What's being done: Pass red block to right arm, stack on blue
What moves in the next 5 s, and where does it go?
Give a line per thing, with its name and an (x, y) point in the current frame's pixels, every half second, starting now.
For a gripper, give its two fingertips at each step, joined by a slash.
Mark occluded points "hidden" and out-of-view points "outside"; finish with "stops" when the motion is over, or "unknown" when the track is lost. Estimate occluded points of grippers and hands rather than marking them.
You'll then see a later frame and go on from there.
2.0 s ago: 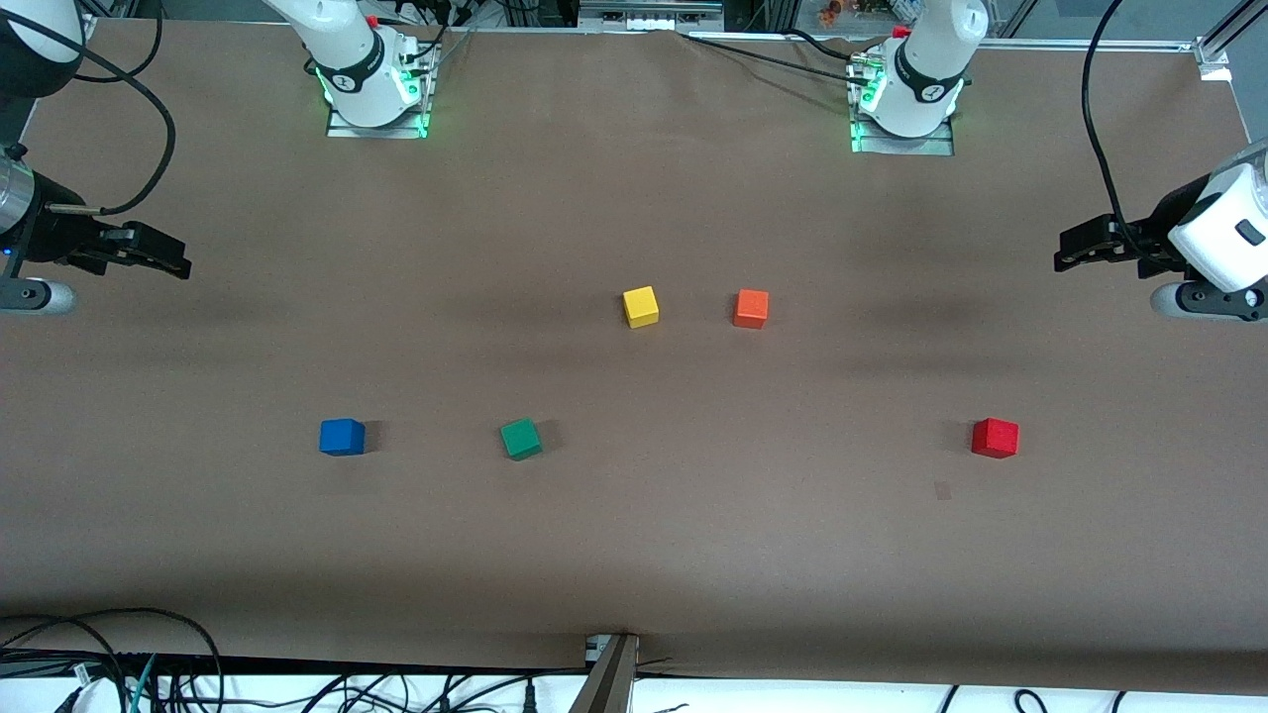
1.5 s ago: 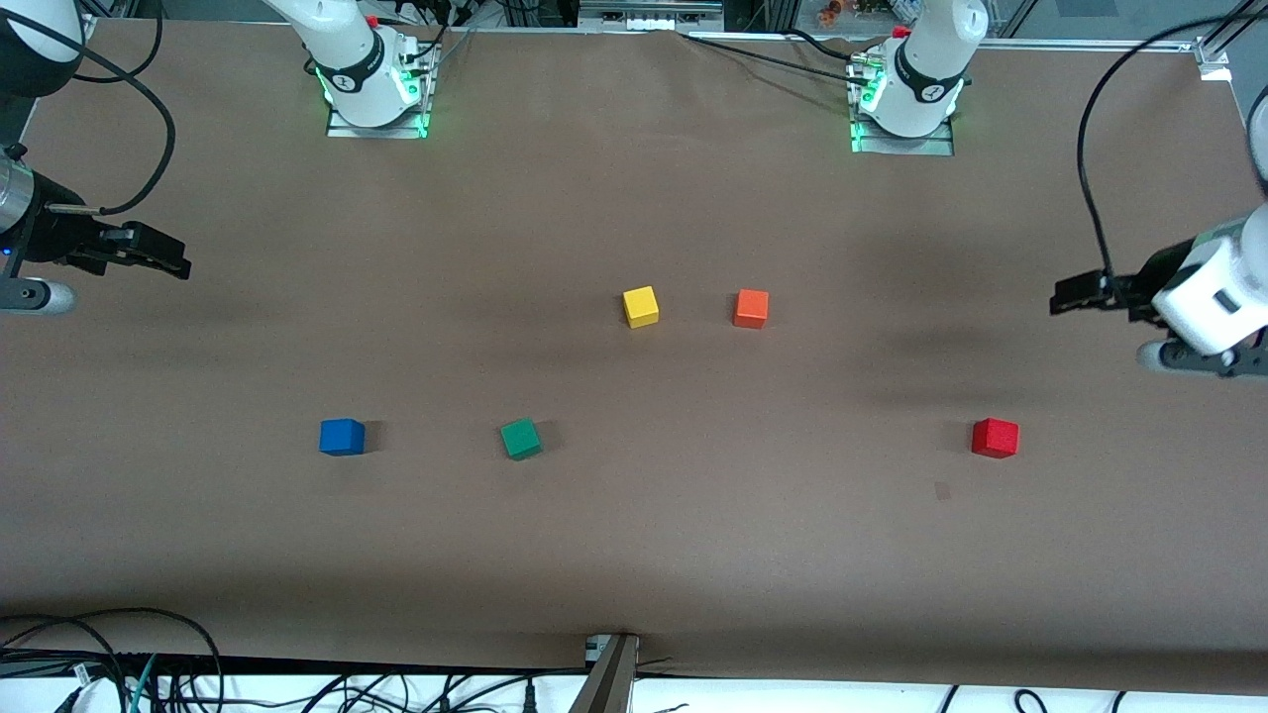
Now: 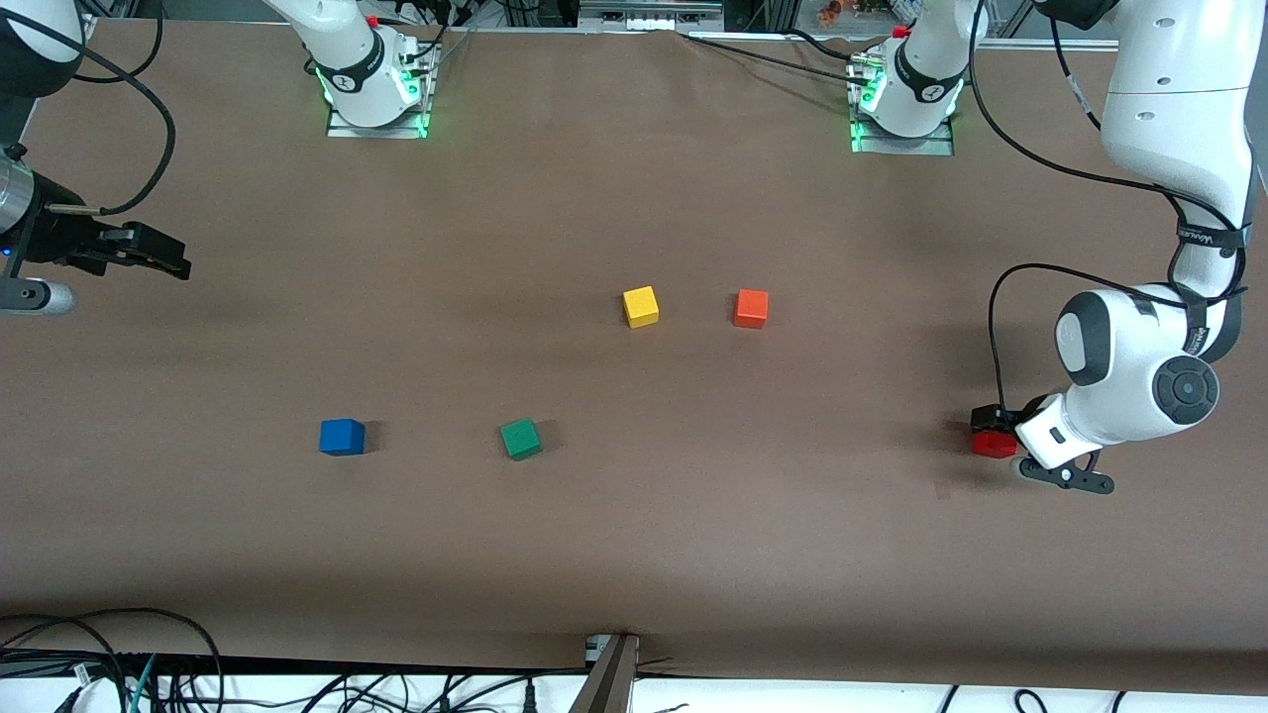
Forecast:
red block: (995, 438) (995, 438) (993, 440) (967, 438) (895, 428) (824, 418) (717, 392) (611, 366) (588, 366) (588, 375) (574, 373)
robot's left gripper: (977, 429)/(1031, 441) (971, 425)/(1024, 437) (968, 419)/(1013, 430) (976, 432)/(1008, 440) (921, 421)/(954, 439) (816, 392)/(843, 422) (702, 359)/(724, 396) (608, 336)/(631, 376) (588, 336)/(605, 379) (593, 351)/(605, 397) (577, 342)/(587, 389)
robot's right gripper: (107, 268)/(184, 272) (107, 268)/(184, 272) (107, 268)/(184, 272) (107, 268)/(184, 272) (107, 268)/(184, 272) (117, 284)/(194, 281) (150, 311)/(221, 296) (247, 310)/(301, 282) (357, 306)/(374, 295) (396, 327)/(378, 339) (467, 338)/(440, 360)

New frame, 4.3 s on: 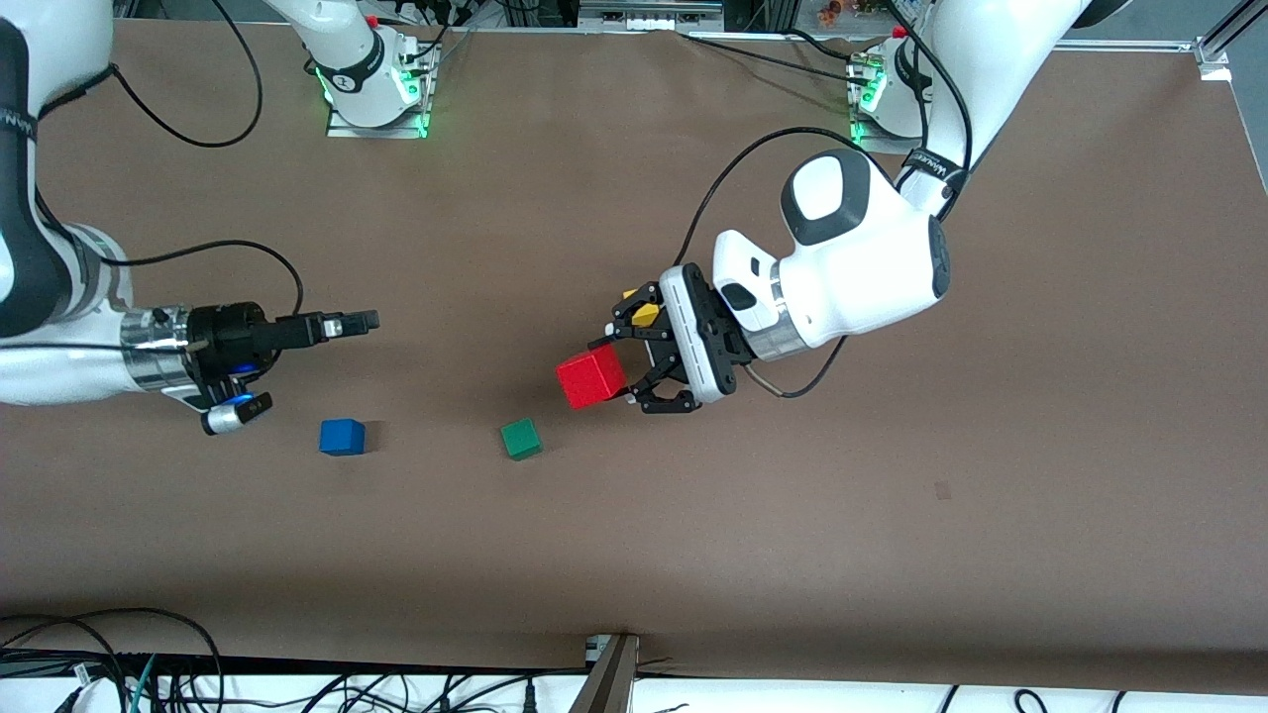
red block: (590, 376) (585, 372) (556, 374) (538, 375) (527, 377) (516, 378) (516, 380) (517, 382) (499, 384) (482, 386) (439, 369)
robot's left gripper: (593, 349)/(606, 393) (586, 346)/(597, 394) (559, 347)/(568, 393) (534, 353)/(546, 397) (521, 351)/(532, 396) (519, 351)/(529, 395) (519, 353)/(531, 398) (519, 355)/(531, 400) (521, 345)/(539, 411) (537, 350)/(560, 421) (624, 382)/(648, 441)
robot's right gripper: (380, 318)/(369, 323) (437, 333)/(411, 352) (502, 343)/(478, 368) (517, 347)/(489, 375) (520, 366)/(491, 397) (519, 369)/(490, 400) (521, 371)/(499, 396) (522, 375)/(505, 393) (519, 377)/(501, 395) (492, 382)/(482, 395) (424, 370)/(435, 373)

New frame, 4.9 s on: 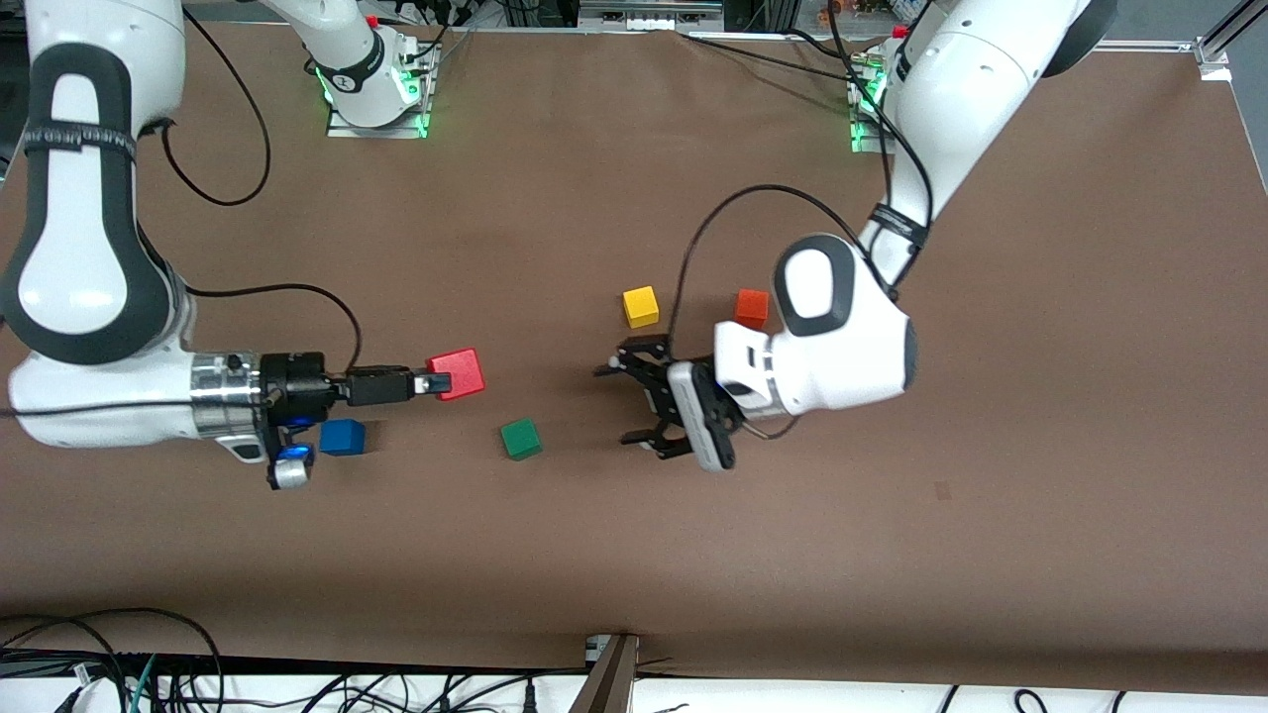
red block: (456, 374) (373, 349) (293, 340) (283, 358) (297, 384) (312, 420) (319, 430) stops
robot's left gripper: (596, 374)/(620, 435) (741, 401)/(764, 447) (841, 398)/(883, 437) (1015, 408)/(1079, 445) (1119, 354)/(1204, 382) (1073, 298)/(1147, 308) (1066, 279)/(1138, 288) stops
robot's right gripper: (445, 375)/(451, 380) (355, 355)/(379, 352) (267, 343)/(301, 340) (256, 362)/(292, 359) (273, 387)/(308, 384) (292, 423)/(326, 420) (299, 431)/(332, 428) stops

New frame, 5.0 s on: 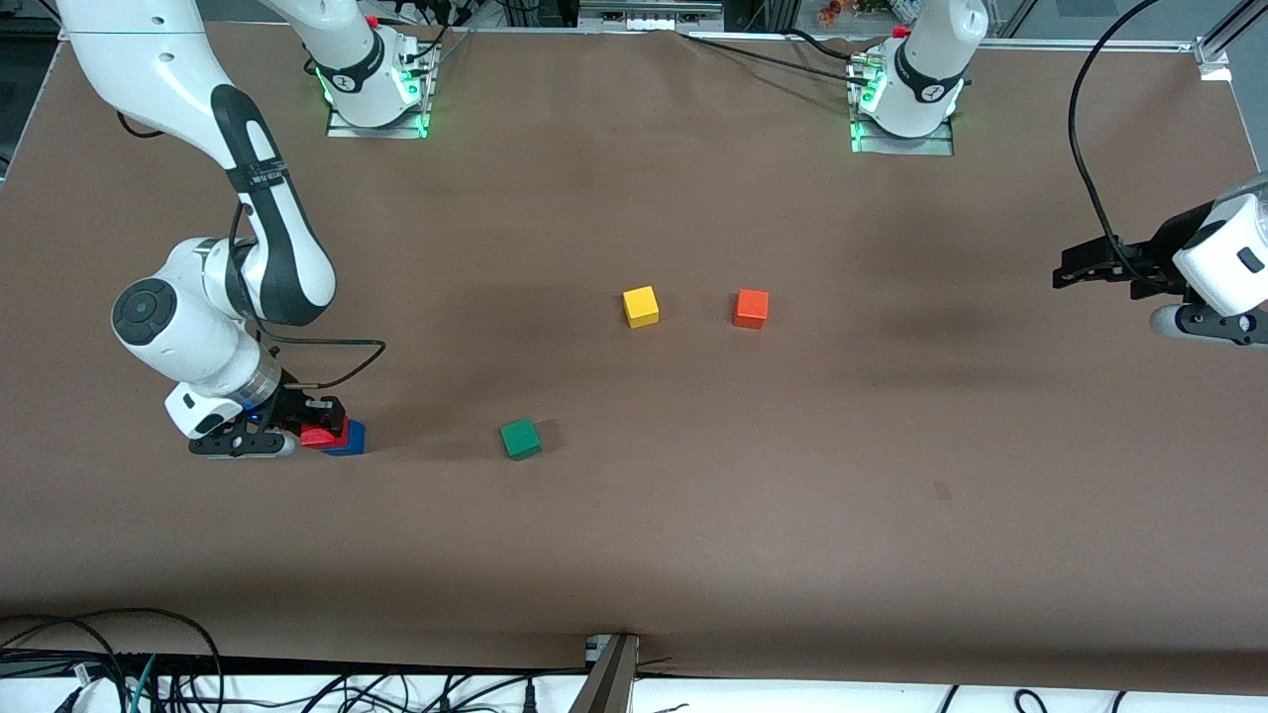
robot's right gripper: (304, 432)/(336, 431) (305, 432)/(337, 432) (306, 432)/(338, 432) (306, 433)/(338, 434) (306, 434)/(338, 435) (292, 433)/(346, 434) (269, 421)/(327, 420) (225, 372)/(289, 368) (165, 288)/(237, 284) (131, 247)/(208, 243) (103, 215)/(184, 213)

